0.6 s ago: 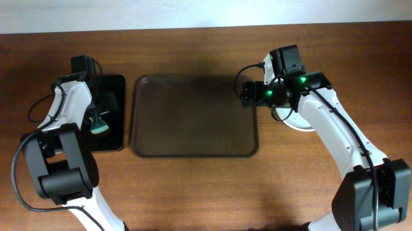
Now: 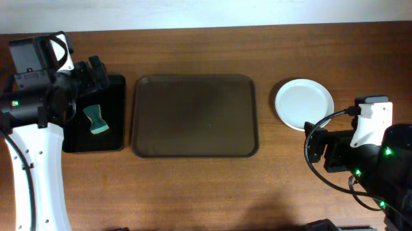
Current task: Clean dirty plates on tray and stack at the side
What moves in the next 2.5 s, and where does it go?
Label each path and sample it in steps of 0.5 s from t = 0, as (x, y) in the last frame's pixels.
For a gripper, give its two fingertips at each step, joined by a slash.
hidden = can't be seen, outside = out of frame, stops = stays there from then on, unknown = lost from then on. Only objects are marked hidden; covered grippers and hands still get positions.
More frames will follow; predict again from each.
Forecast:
robot's left gripper: (67, 84)/(103, 72) (67, 83)/(103, 72) (68, 84)/(104, 72) (71, 108)/(109, 98) (98, 145)/(134, 144) (102, 147)/(138, 147)
robot's right gripper: (304, 123)/(347, 119) (298, 129)/(335, 126) (286, 140)/(320, 138) stops

